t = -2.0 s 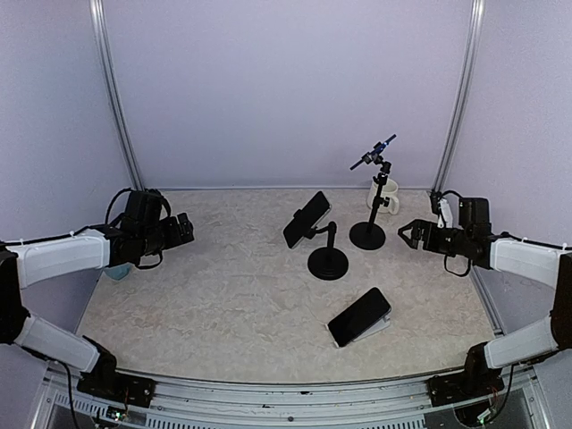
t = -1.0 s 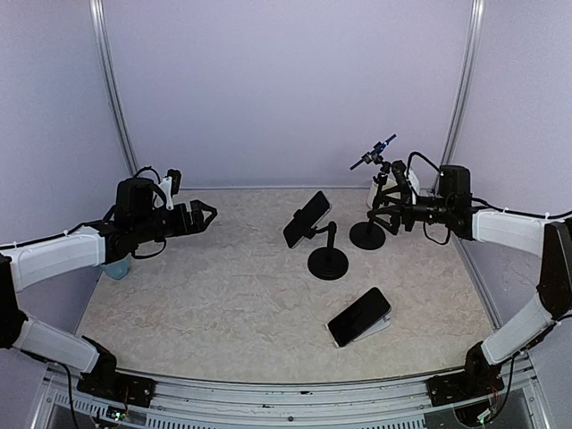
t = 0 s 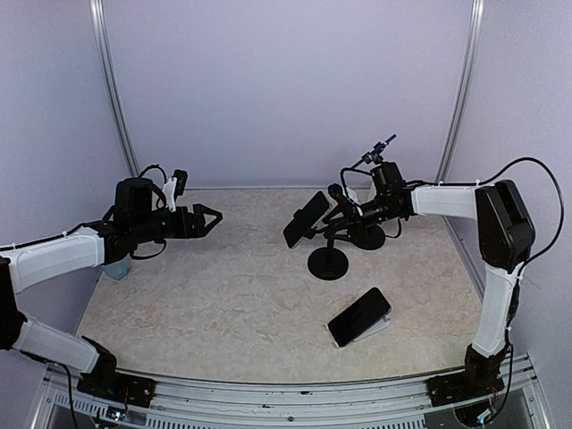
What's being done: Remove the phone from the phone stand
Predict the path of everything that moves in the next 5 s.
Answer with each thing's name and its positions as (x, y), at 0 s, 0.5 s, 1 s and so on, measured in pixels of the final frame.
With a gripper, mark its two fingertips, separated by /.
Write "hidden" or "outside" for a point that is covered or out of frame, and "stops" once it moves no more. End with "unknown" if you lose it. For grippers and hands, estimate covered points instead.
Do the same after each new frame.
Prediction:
black phone with silver edge: (307, 219) (307, 218) (283, 234) (260, 254) (251, 267) (249, 269) (249, 270) (247, 268) (240, 266) (240, 259) (240, 256)
short black round-base phone stand: (324, 250) (324, 251) (304, 265) (284, 282) (276, 292) (275, 294) (274, 295) (270, 293) (264, 287) (259, 278) (258, 274)
robot's left gripper: (197, 218)/(220, 216) (196, 216)/(219, 214) (192, 212)/(215, 211) (218, 254)/(236, 272) (219, 268)/(237, 296) (227, 276)/(243, 306) (241, 283)/(255, 312) (240, 279)/(254, 302) (233, 277)/(252, 296) (231, 271)/(255, 284) (231, 268)/(256, 280)
robot's right gripper: (325, 237)/(324, 223) (323, 235)/(323, 230) (306, 244)/(305, 240) (280, 267)/(278, 262) (272, 278)/(270, 273) (271, 281)/(268, 276) (271, 283)/(268, 277) (269, 280)/(265, 274) (273, 252)/(269, 233) (284, 250)/(290, 244) (264, 259)/(271, 257)

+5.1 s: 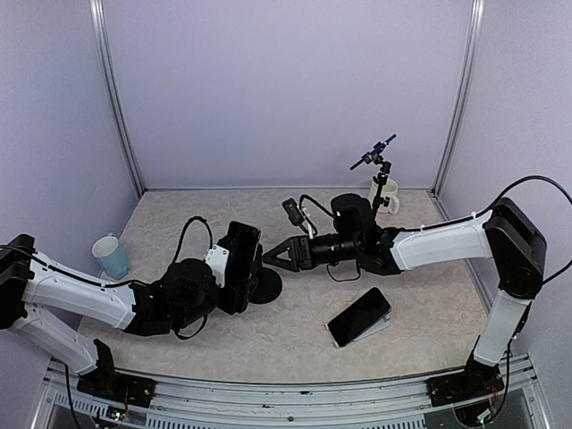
black phone with silver edge: (240, 256) (240, 256) (240, 255) (239, 253) (238, 250) (249, 246) (217, 212) (182, 219) (173, 232) (171, 257) (171, 265)
robot's left gripper: (231, 268)/(256, 280) (231, 269)/(257, 280) (231, 268)/(257, 279) (230, 265)/(255, 276) (229, 265)/(253, 275) (250, 268)/(270, 282) (233, 240)/(253, 248) (168, 234)/(190, 229) (163, 252)/(185, 249) (159, 277)/(181, 275) (158, 284)/(180, 283)
robot's right gripper: (263, 260)/(270, 259) (248, 272)/(255, 271) (249, 268)/(252, 268) (251, 266)/(253, 266) (254, 266)/(256, 266) (255, 261)/(258, 261) (258, 259)/(261, 258) (259, 256)/(262, 256) stops

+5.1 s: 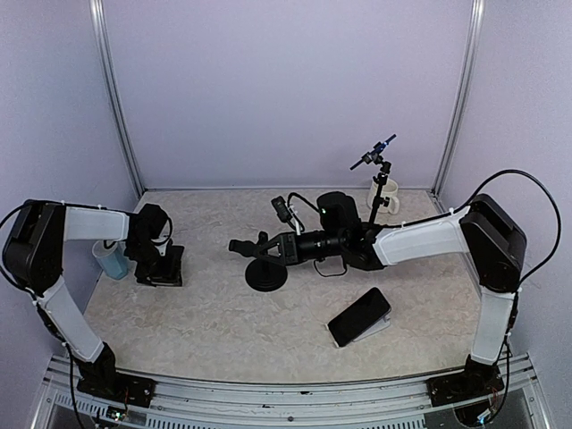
short black round-base phone stand: (261, 263) (260, 262) (260, 262) (260, 262) (260, 262) (260, 262) (254, 257) (209, 226) (183, 217) (182, 221) (183, 223)
robot's left gripper: (157, 284)/(180, 284) (154, 285)/(183, 286) (167, 234)/(197, 238) (214, 224)/(237, 260) (240, 234)/(250, 275) (249, 238)/(250, 263) (244, 236)/(245, 251) (199, 204)/(204, 216) (172, 197)/(179, 207) (172, 200)/(180, 211) (164, 183)/(188, 208)
robot's right gripper: (256, 253)/(259, 253) (255, 252)/(258, 251) (255, 250)/(258, 250) (252, 248)/(265, 247) (284, 234)/(297, 234) (305, 232)/(315, 234) (311, 227)/(320, 230) (312, 229)/(321, 231) stops

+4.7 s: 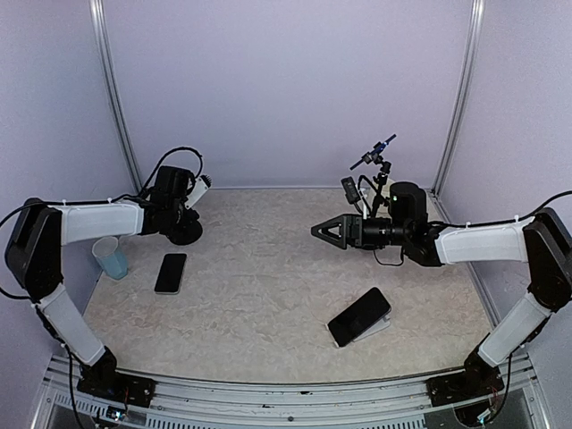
black phone: (359, 317) (359, 317) (359, 317) (359, 317) (359, 317) (359, 317) (359, 317) (360, 308) (357, 288) (348, 287) (344, 288)
robot's left gripper: (168, 190)/(186, 213) (155, 182)/(184, 205) (149, 160)/(185, 170) (164, 167)/(201, 171) (204, 196)/(238, 207) (227, 217)/(260, 232) (239, 227)/(272, 244) (251, 234)/(282, 251) (297, 235)/(324, 260) (332, 266)/(356, 296) (338, 276)/(356, 300)
robot's right gripper: (313, 231)/(323, 230) (315, 227)/(326, 227) (342, 209)/(360, 211) (377, 203)/(397, 210) (380, 263)/(393, 270) (381, 291)/(388, 297) (376, 298)/(380, 300) (378, 294)/(379, 295) (378, 262)/(379, 262) (365, 266)/(366, 266) (360, 266)/(361, 266)

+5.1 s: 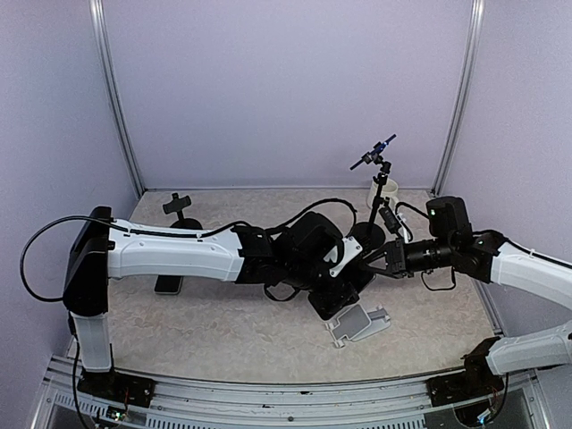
black phone: (343, 288) (341, 289) (301, 284) (256, 278) (238, 275) stops
white folding phone stand: (357, 324) (357, 324) (357, 324) (357, 324) (357, 324) (357, 324) (357, 324) (357, 324) (357, 324) (356, 321) (353, 313)
robot's left gripper: (338, 277)/(356, 300) (334, 278)/(353, 299) (299, 283)/(321, 297) (245, 276)/(271, 277) (225, 274)/(250, 272) (224, 271)/(248, 269) (217, 270)/(250, 268) (230, 249)/(265, 252) (243, 246)/(278, 258) (270, 256)/(302, 278) (322, 292)/(344, 324)
robot's right gripper: (359, 265)/(361, 266) (357, 265)/(358, 266) (351, 259)/(361, 264) (355, 265)/(364, 268) (360, 278)/(370, 280) (363, 286)/(373, 288) (366, 293)/(378, 298) (367, 302)/(376, 307) (360, 311)/(367, 314) (361, 314)/(361, 314) (358, 300)/(358, 300)

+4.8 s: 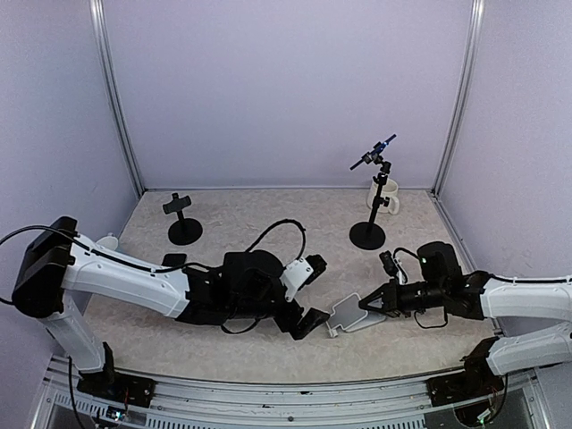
white folding phone stand: (354, 315) (351, 310) (349, 310) (331, 294) (286, 242) (253, 225) (241, 223) stops
robot's left gripper: (304, 287)/(328, 318) (340, 295)/(357, 328) (340, 301)/(353, 324) (327, 288)/(342, 308) (274, 239)/(297, 246) (238, 214)/(260, 213) (229, 219)/(250, 219) (227, 223)/(248, 222) (228, 222)/(248, 222) (223, 224)/(251, 223) (232, 192)/(265, 192)
robot's right gripper: (360, 305)/(360, 305) (355, 299)/(355, 299) (352, 303)/(353, 303) (347, 286)/(359, 289) (353, 268)/(368, 273) (355, 266)/(371, 270) (357, 266)/(372, 271) (357, 267)/(372, 272) (357, 267)/(372, 272) (357, 267)/(372, 272) (361, 255)/(378, 259)

